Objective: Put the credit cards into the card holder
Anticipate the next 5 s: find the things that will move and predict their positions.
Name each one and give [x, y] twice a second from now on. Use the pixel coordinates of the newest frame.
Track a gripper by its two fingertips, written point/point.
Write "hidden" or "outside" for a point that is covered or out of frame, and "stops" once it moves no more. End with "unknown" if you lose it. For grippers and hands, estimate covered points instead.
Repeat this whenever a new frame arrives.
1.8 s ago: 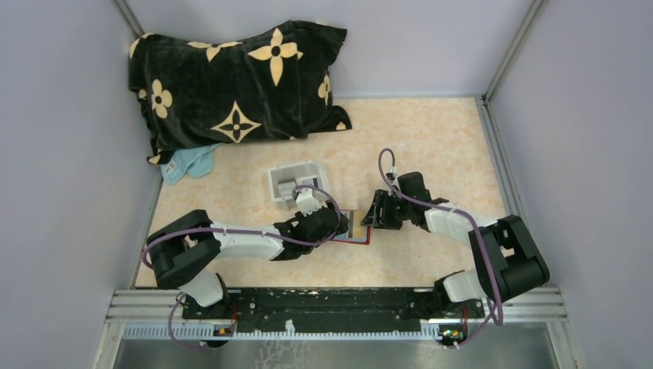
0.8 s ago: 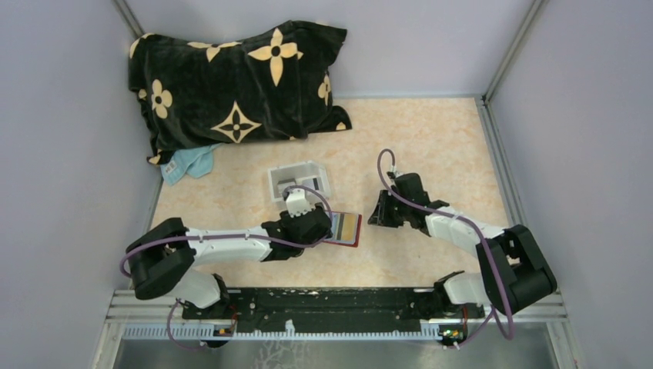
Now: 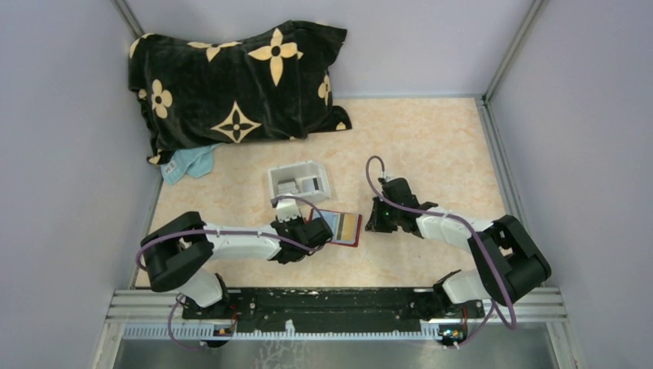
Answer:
red card holder: [336, 227] [337, 227] [336, 225] [342, 222] [351, 222] stops
gold card with black stripe: [347, 227] [348, 228] [348, 224] [356, 219] [361, 218] [363, 219] stops
robot's left gripper: [294, 229]/[299, 227] [299, 226]/[305, 224] [309, 227]/[314, 225] [322, 228]/[327, 227] [326, 230]/[331, 229] [320, 234]/[333, 231] [313, 237]/[321, 235] stops
robot's right gripper: [366, 228]/[366, 228] [364, 224]/[364, 224] [362, 219]/[362, 219] [364, 215]/[364, 215] [384, 209]/[386, 210] [370, 207]/[385, 206] [356, 216]/[377, 212] [353, 222]/[374, 215] [355, 220]/[375, 215] stops

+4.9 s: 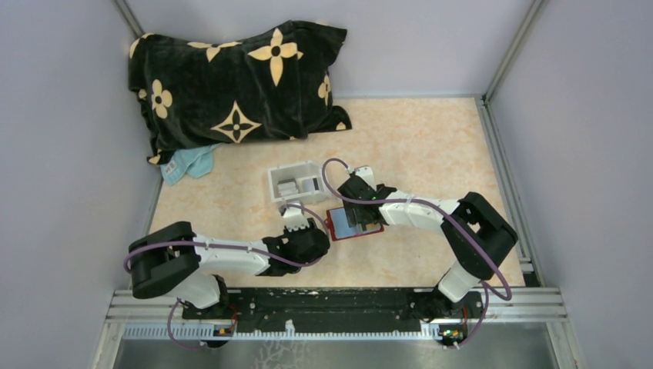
white plastic tray: [299, 182] [299, 182] [299, 182] [299, 182] [296, 181] [290, 176] [287, 169] [301, 166] [316, 167] [322, 168] [322, 168]
black credit card: [287, 183] [287, 183] [287, 183] [287, 183] [285, 181] [280, 174] [279, 163] [294, 157] [313, 156] [320, 157] [320, 157]
robot's left gripper: [313, 238]/[322, 235] [297, 234]/[313, 230] [262, 219]/[285, 204] [255, 217]/[271, 202] [265, 228]/[281, 214] [270, 229]/[284, 216] [269, 229]/[284, 215] [267, 230]/[282, 216] [266, 225]/[282, 211] [269, 213]/[285, 200] [268, 200]/[285, 185]
robot's right gripper: [357, 219]/[379, 213] [350, 202]/[374, 196] [318, 159]/[337, 152] [299, 159]/[315, 150] [300, 168]/[312, 155] [310, 165]/[314, 159] [312, 162]/[313, 160] [328, 165]/[330, 164] [344, 172]/[346, 171] [345, 179]/[359, 173] [324, 140]/[338, 132]

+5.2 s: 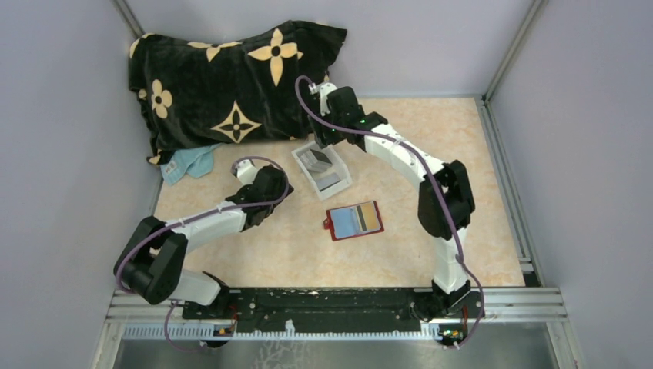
robot's left gripper: [268, 198]/[286, 183] [273, 195]/[291, 180] [278, 195]/[296, 182] [282, 192]/[300, 179] [286, 190]/[303, 177] stops
robot's right gripper: [316, 141]/[330, 134] [305, 155]/[318, 148] [304, 160]/[316, 155] [305, 157]/[315, 154] [304, 157]/[313, 154] [305, 157]/[312, 155] [305, 156]/[311, 154] [307, 155]/[310, 154] [304, 157]/[316, 153] [304, 160]/[314, 156] [304, 158]/[311, 156]

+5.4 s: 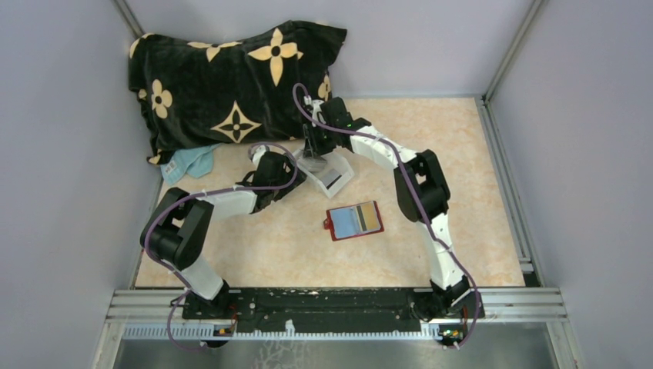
black credit card: [317, 157] [316, 156] [315, 157] [322, 151] [330, 178] [332, 205] [330, 221] [329, 222] [329, 218] [328, 213] [329, 209]
robot's left gripper: [286, 187]/[303, 174] [286, 187]/[303, 174] [282, 190]/[300, 177] [276, 189]/[296, 177] [293, 189]/[313, 189] [313, 200]/[329, 210] [318, 209]/[328, 221] [326, 218]/[328, 223] [329, 220]/[329, 220] [327, 216]/[327, 216] [330, 210]/[330, 210]
robot's right gripper: [303, 157]/[308, 155] [307, 154]/[310, 153] [320, 149]/[320, 149] [323, 143]/[323, 143] [335, 170]/[335, 170] [338, 198]/[338, 198] [335, 212]/[335, 212] [335, 212]/[335, 212] [336, 208]/[343, 203] [345, 211]/[355, 207] [339, 205]/[345, 203]

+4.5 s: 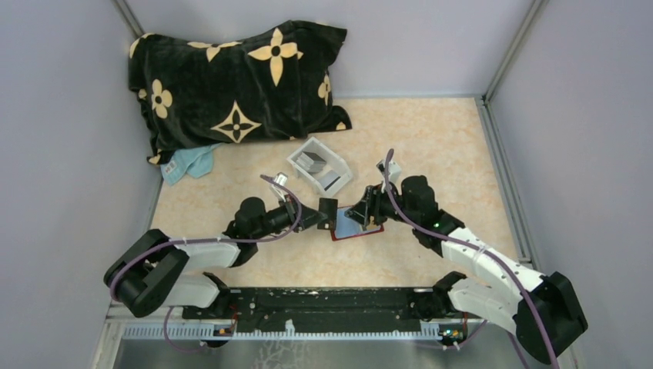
black credit card: [328, 213] [330, 209] [332, 208] [332, 210] [331, 210] [330, 213] [338, 215] [353, 216] [357, 216] stops
robot's left gripper: [327, 215]/[327, 215] [330, 210]/[330, 210] [332, 210]/[332, 210] [334, 213]/[334, 213] [333, 211]/[333, 211] [330, 217]/[331, 213] [323, 215]/[324, 213] [329, 221]/[331, 220] [329, 233]/[333, 233] stops
robot's right gripper: [346, 211]/[355, 207] [338, 205]/[345, 203] [336, 206]/[339, 205] [336, 208]/[339, 208] [335, 205]/[336, 205] [331, 209]/[331, 209] [343, 209]/[343, 209] [356, 211]/[356, 211] [362, 210]/[362, 210] stops

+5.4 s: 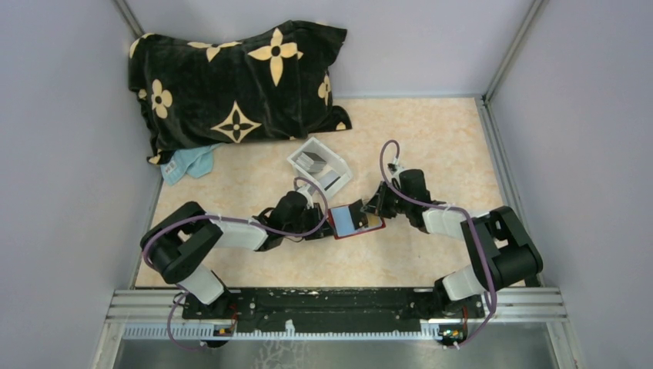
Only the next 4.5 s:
red card holder: [357, 218] [358, 218] [362, 218] [369, 217] [371, 216] [371, 216] [372, 215] [373, 213] stops
black credit card: [358, 214] [361, 215] [365, 215] [370, 214] [371, 214] [372, 214] [372, 213] [373, 211] [372, 210] [366, 210]
gold card with black stripe: [370, 215] [372, 215] [376, 216] [383, 214] [385, 213] [385, 213] [386, 211] hidden hidden hidden
robot's left gripper: [333, 232]/[335, 231] [333, 231]/[335, 231] [336, 231]/[338, 230] [344, 229]/[346, 229] [348, 229]/[350, 229] stops
robot's right gripper: [362, 209]/[362, 209] [366, 209]/[366, 209] [370, 209]/[370, 209] [372, 209]/[372, 209] [373, 210]/[373, 210] [373, 212]/[373, 212] [375, 210]/[375, 210] [376, 207]/[376, 207] [374, 206]/[374, 206] [368, 208]/[370, 208]

